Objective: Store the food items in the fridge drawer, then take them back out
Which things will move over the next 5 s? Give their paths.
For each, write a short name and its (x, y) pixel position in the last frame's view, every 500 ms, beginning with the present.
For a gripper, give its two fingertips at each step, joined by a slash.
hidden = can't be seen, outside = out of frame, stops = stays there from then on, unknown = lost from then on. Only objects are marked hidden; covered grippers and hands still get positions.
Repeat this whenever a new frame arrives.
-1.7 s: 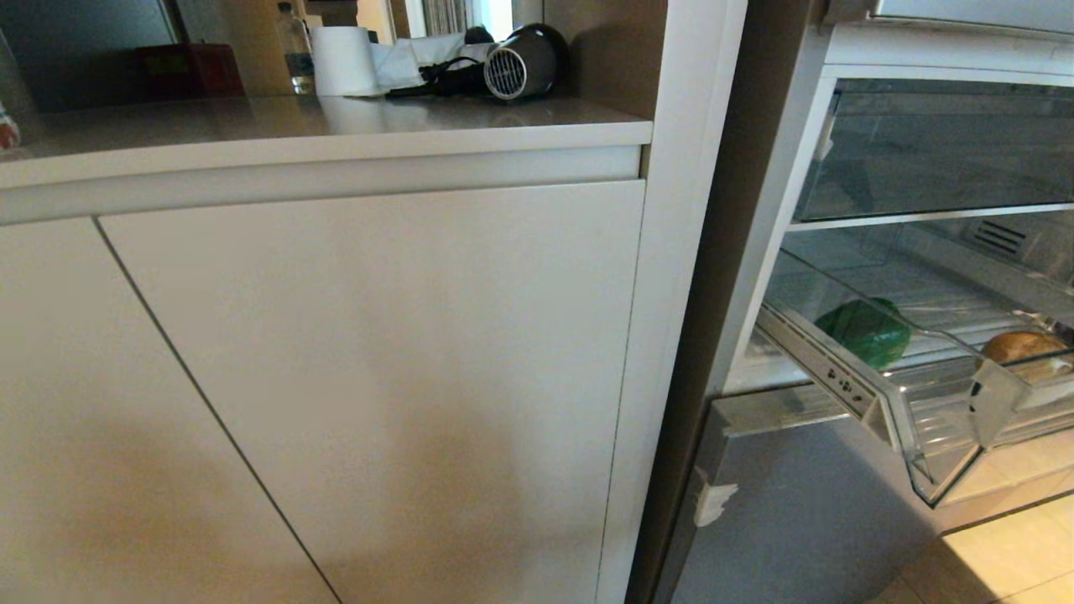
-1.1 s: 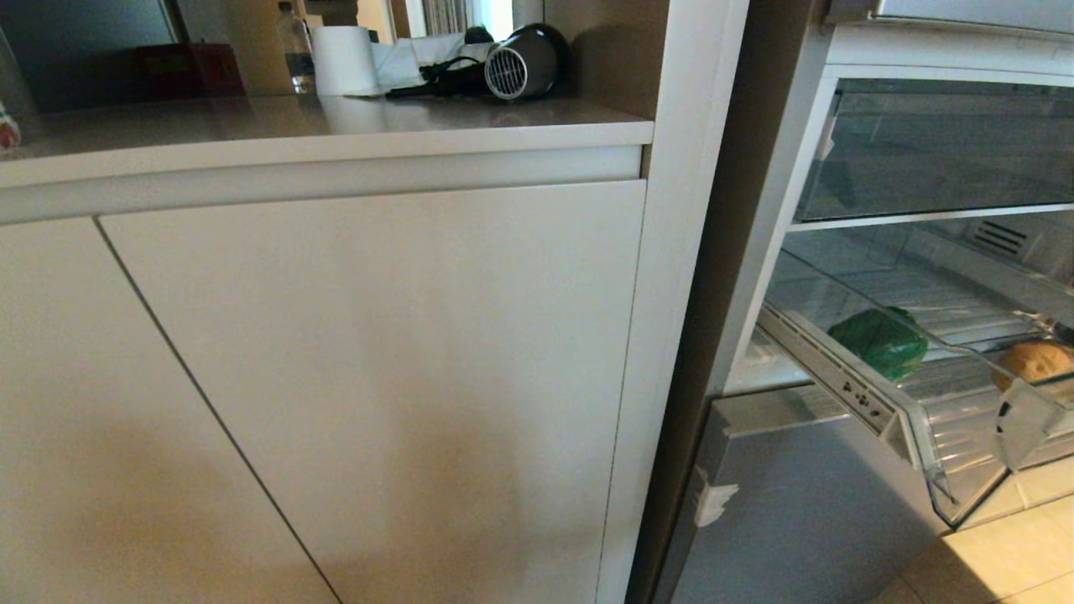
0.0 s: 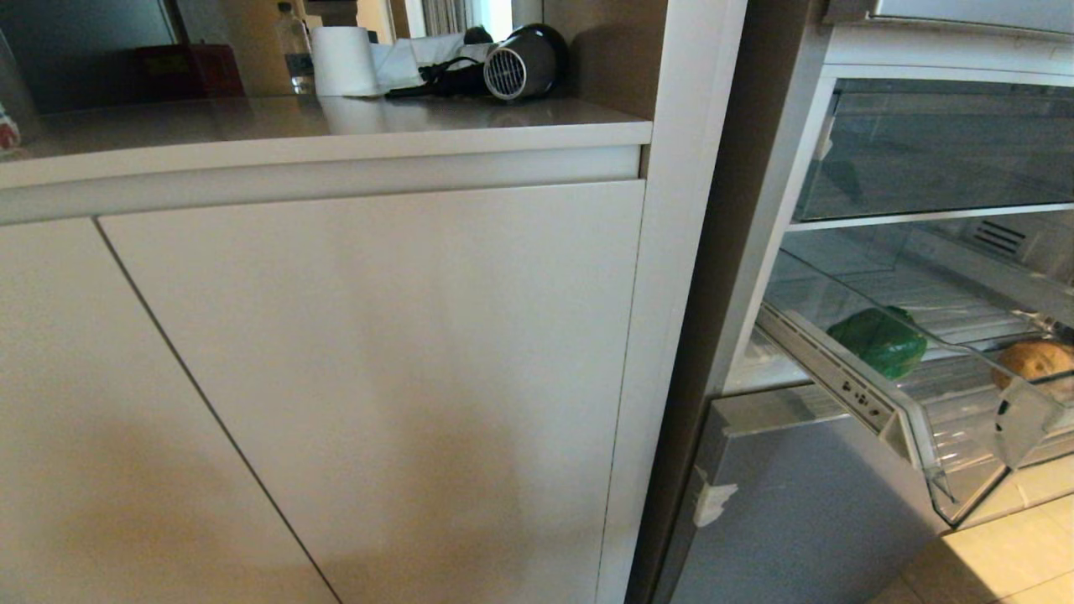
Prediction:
black robot gripper: outside outside (1032, 303)/(1069, 248) (1010, 323)/(1059, 268) (990, 342)/(1042, 289) (978, 357)/(1029, 307) (972, 365)/(1022, 316) (970, 371)/(1017, 320) (973, 378)/(1019, 328) (975, 381)/(1015, 336) (979, 372)/(1010, 335)

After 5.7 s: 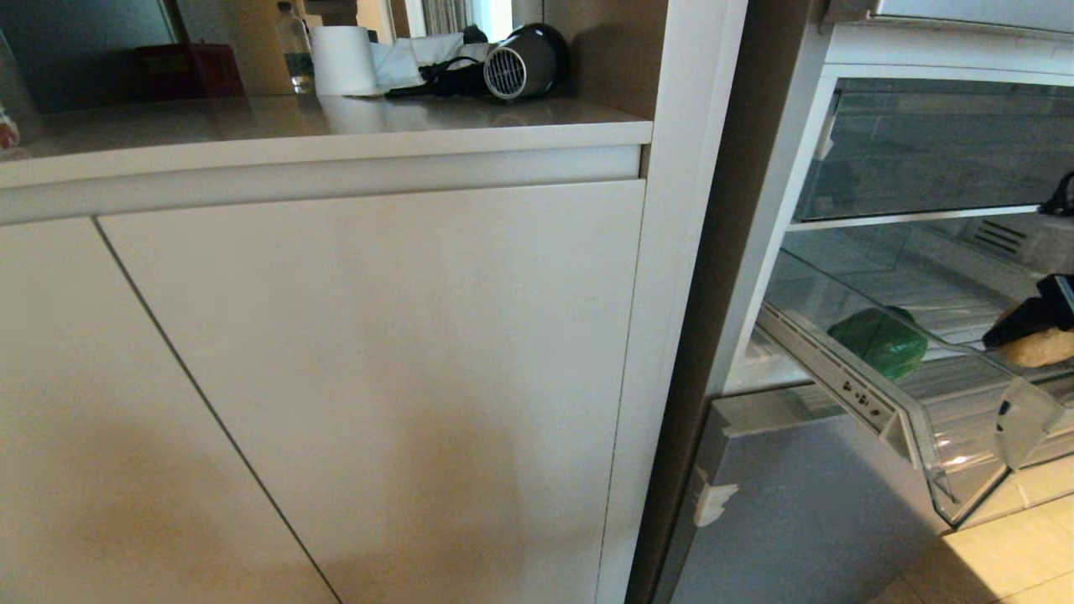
brown potato: (1037, 336) (1069, 305) hidden hidden hidden hidden hidden hidden hidden hidden (1047, 475)
green bell pepper: (879, 344) (879, 344) (879, 344) (861, 376) (836, 420) (820, 449) (813, 461) (811, 463) (936, 512) (1031, 560) (1037, 564)
clear plastic fridge drawer: (960, 381) (960, 381) (960, 381) (946, 406) (930, 446) (921, 472) (917, 482) (915, 483) (990, 520) (1025, 539) (1027, 540)
black robot gripper: (983, 342)/(1010, 312) (1040, 304)/(1064, 284) outside outside outside outside outside outside outside outside (1002, 517)/(1024, 446)

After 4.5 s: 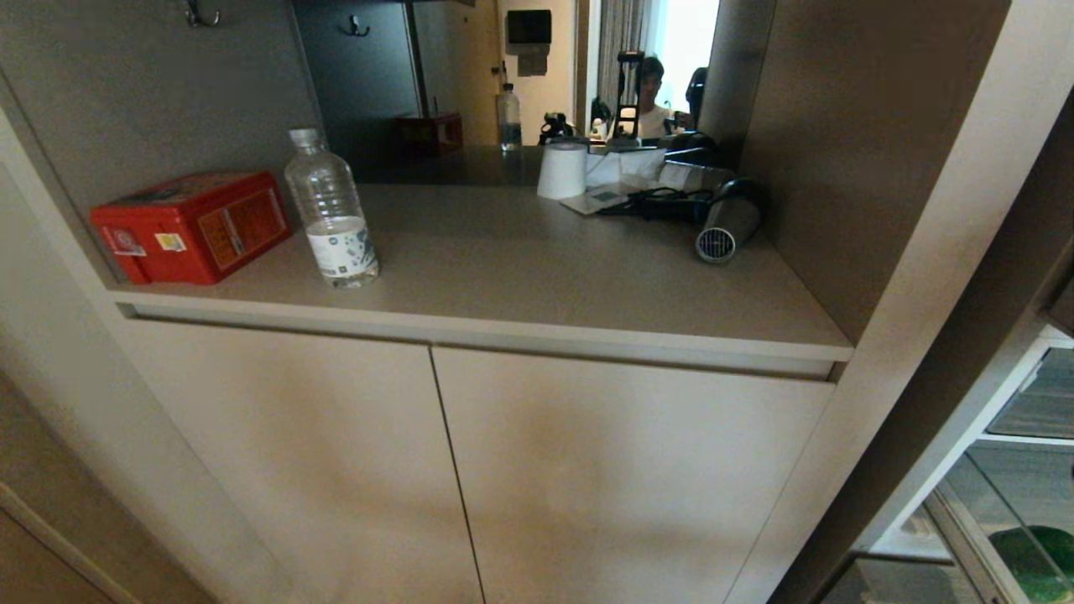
brown potato: hidden (1047, 475) (922, 386) (789, 291) (710, 255) (681, 255) (680, 259) (683, 260) (687, 260) stops
black robot gripper: outside (1002, 517)/(1024, 446) (873, 415)/(894, 363) (736, 305)/(754, 273) (661, 262)/(686, 242) (635, 258)/(665, 242) (634, 261)/(666, 244) (640, 262)/(675, 243) (645, 263)/(686, 240) (649, 265)/(698, 236) (656, 261)/(705, 230)

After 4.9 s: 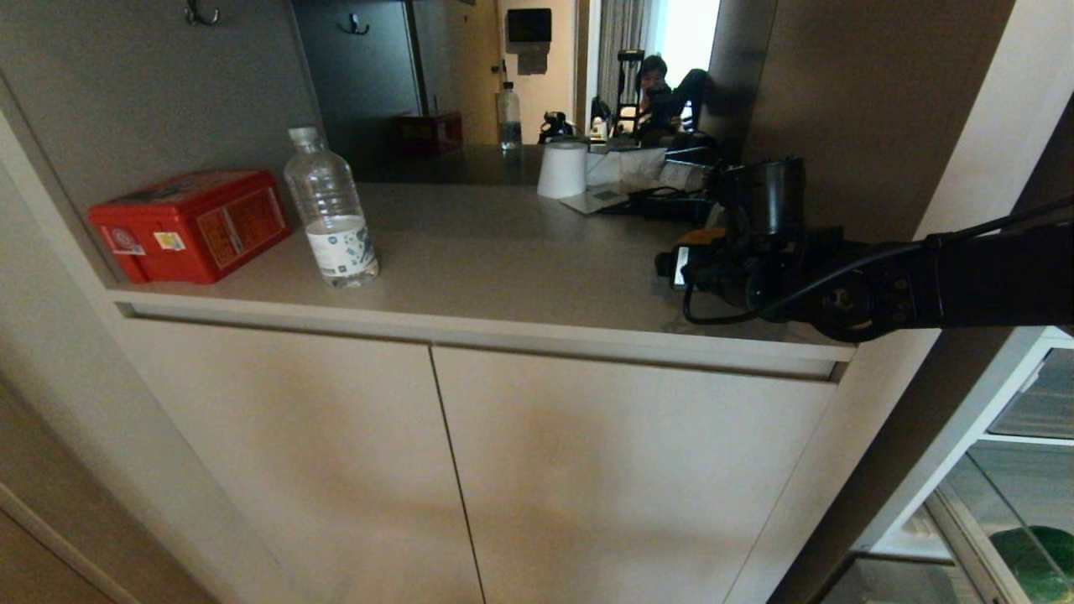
brown potato: (695, 260) (693, 260) (691, 260) (691, 260) (687, 260) (686, 260) (686, 260) (686, 260) (686, 260) (591, 257) (437, 264)
green bell pepper: (1037, 564) (1037, 564) (1037, 564) (1037, 564) (1037, 564) (1037, 564) (1037, 564) (1037, 564) (1037, 564) (924, 508) (766, 451)
clear plastic fridge drawer: (1027, 540) (1027, 540) (1027, 540) (1027, 540) (1027, 540) (1027, 540) (1027, 540) (1027, 540) (1027, 540) (980, 517) (868, 461)
black robot gripper: (656, 263)/(705, 232) (654, 255)/(705, 226) (652, 242)/(704, 215) (648, 221)/(700, 194) (649, 216)/(700, 190) (670, 221)/(726, 188) (781, 317)/(831, 309) (868, 456)/(916, 458) (962, 561)/(1010, 567) (989, 580)/(1039, 587) (992, 573)/(1040, 583)

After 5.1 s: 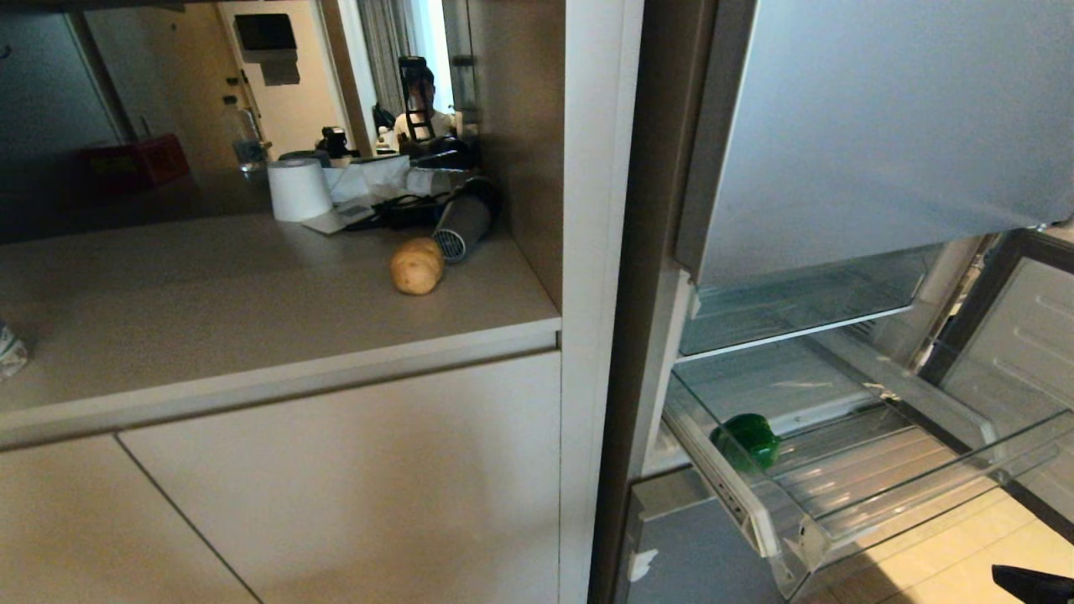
black robot gripper: (992, 572)/(1040, 582) (912, 515)/(955, 514) (832, 458)/(869, 445) (772, 419)/(806, 399) (750, 419)/(786, 399) (729, 418)/(767, 399) stops

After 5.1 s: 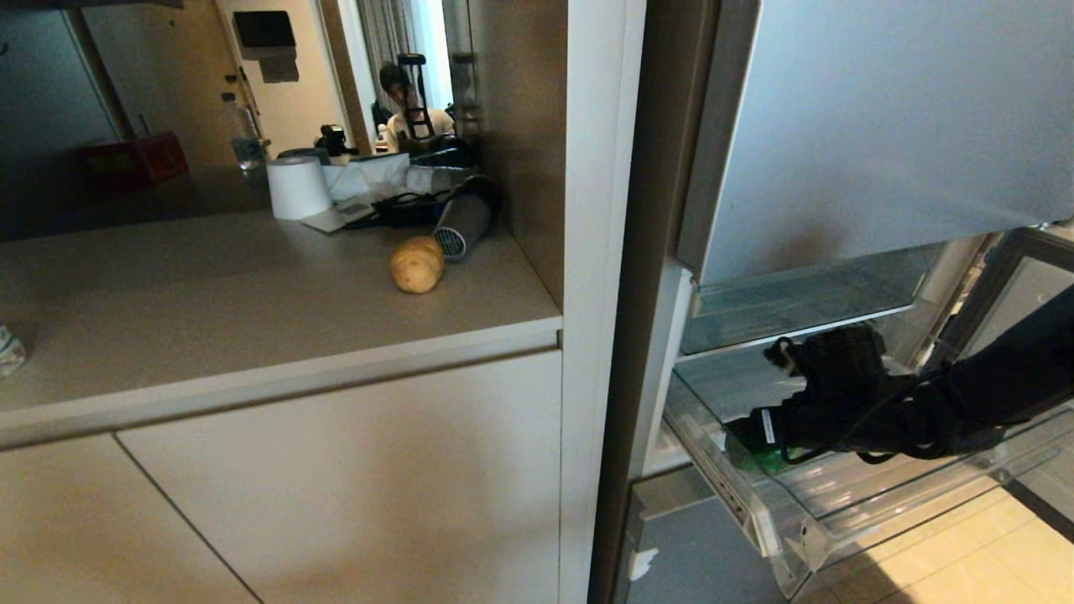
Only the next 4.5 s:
green bell pepper: (757, 446) (757, 446) (757, 446) (757, 446) (758, 440) (766, 430) (814, 417) (868, 405) (897, 413) (916, 442)
black robot gripper: (725, 426)/(764, 409) (731, 433)/(770, 416) (727, 430)/(767, 416) (727, 430)/(765, 418) (729, 431)/(763, 419) (729, 429)/(764, 414) (768, 418)/(802, 399) (812, 407)/(844, 386) (832, 420)/(863, 394) (846, 449)/(876, 420)

